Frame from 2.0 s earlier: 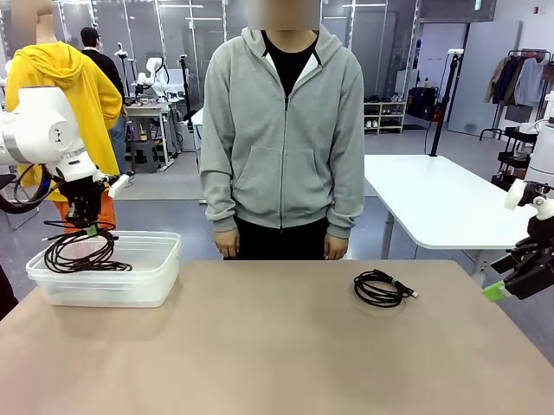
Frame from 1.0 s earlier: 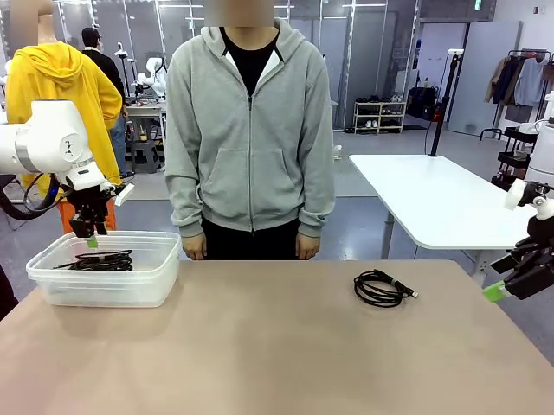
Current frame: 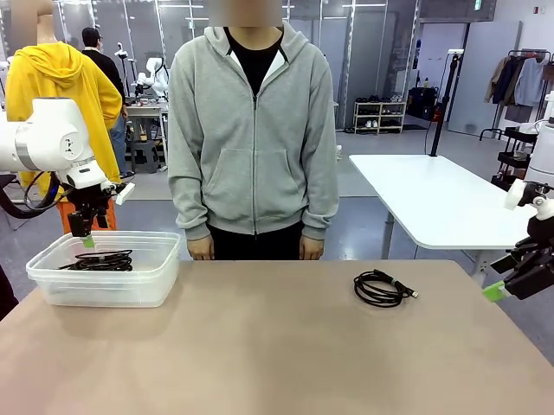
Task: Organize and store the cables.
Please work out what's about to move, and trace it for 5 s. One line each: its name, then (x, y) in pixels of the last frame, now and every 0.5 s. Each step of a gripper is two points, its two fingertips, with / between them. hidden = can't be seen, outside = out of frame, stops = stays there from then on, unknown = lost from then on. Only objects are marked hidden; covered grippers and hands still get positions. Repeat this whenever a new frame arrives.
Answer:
robot's left gripper: (89, 246)/(104, 228) (88, 246)/(104, 228) (93, 240)/(107, 222) (94, 211)/(103, 188) (99, 224)/(105, 194) (94, 223)/(100, 194) (97, 224)/(102, 194) (109, 242)/(104, 216) (117, 240)/(109, 215) stops
robot's right gripper: (494, 272)/(486, 296) (494, 272)/(486, 296) (494, 271)/(487, 295) (461, 252)/(445, 271) (449, 251)/(430, 266) (447, 253)/(429, 268) (430, 251)/(412, 263) (420, 251)/(401, 260) (408, 257)/(389, 267) (401, 275)/(381, 284) (395, 280)/(385, 285)

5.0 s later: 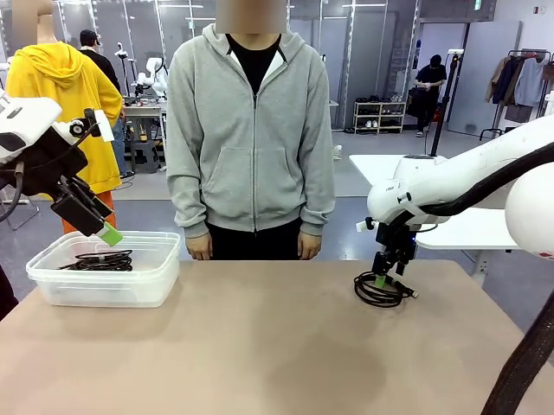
coiled black cable: (382, 289) (380, 288) (379, 287) (376, 278) (372, 264) (335, 272) (296, 289) (271, 308) (264, 312) stops
robot's right gripper: (395, 280)/(385, 285) (392, 284)/(390, 285) (393, 282)/(390, 283) (394, 273)/(391, 274) (388, 259)/(384, 260) (349, 262)/(346, 263) (305, 277)/(303, 279) (283, 295)/(280, 297) (278, 299)/(274, 301) (286, 289)/(267, 300) (289, 283)/(268, 294)

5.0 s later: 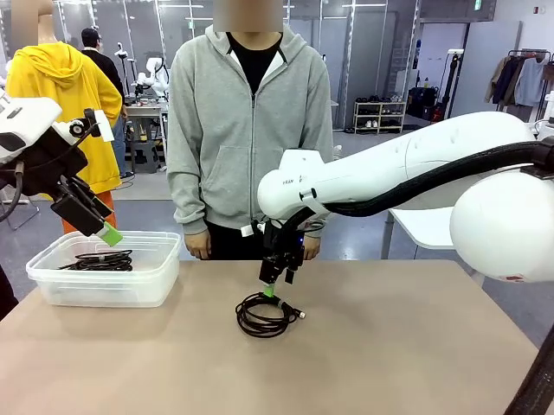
robot's left gripper: (116, 241)/(108, 215) (116, 241)/(108, 215) (116, 240)/(108, 215) (125, 241)/(118, 215) (175, 250)/(175, 225) (222, 260)/(225, 236) (231, 280)/(241, 256) (230, 291)/(245, 267) (231, 291)/(246, 268) (250, 302)/(270, 278) (269, 301)/(294, 283)
robot's right gripper: (289, 283)/(268, 294) (298, 272)/(278, 283) (345, 240)/(326, 252) (394, 238)/(374, 252) (443, 241)/(422, 257) (484, 244)/(458, 261) (540, 234)/(512, 248) outside stops

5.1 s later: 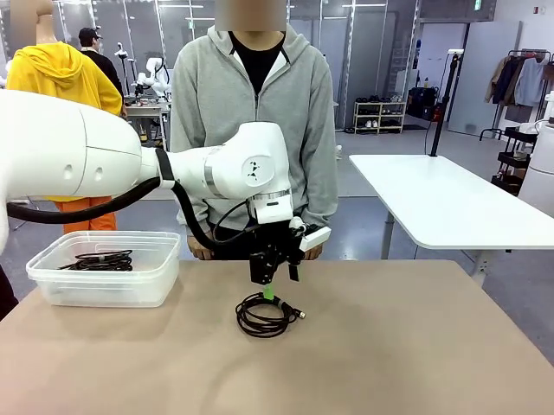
robot's left gripper: (271, 298)/(296, 280) (273, 292)/(297, 275) (269, 291)/(290, 274) (274, 297)/(290, 278) (276, 297)/(291, 278) (271, 300)/(289, 282) (271, 302)/(289, 283) (273, 307)/(290, 289) (272, 311)/(290, 293) (275, 312)/(288, 298) (280, 307)/(284, 303)

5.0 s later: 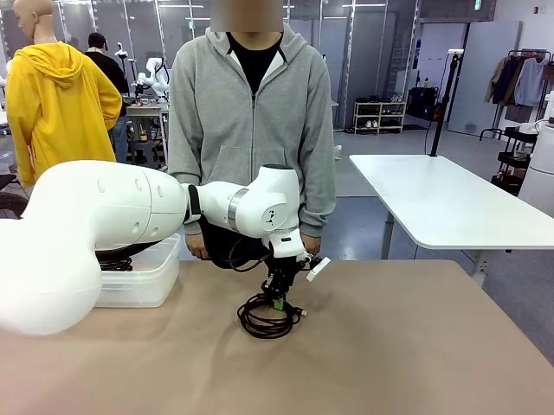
coiled black cable: (268, 316) (269, 315) (266, 278) (271, 286) (260, 276) (206, 226) (135, 211) (103, 220) (98, 233) (98, 247) (98, 253)
robot's left gripper: (280, 307)/(284, 303) (281, 305)/(284, 303) (279, 267)/(282, 264) (284, 276)/(287, 274) (278, 268)/(280, 266) (215, 209)/(217, 206) (140, 196)/(140, 193) (90, 213)/(88, 211) (92, 231)/(89, 229) (91, 241)/(80, 236) (93, 239)/(74, 230)

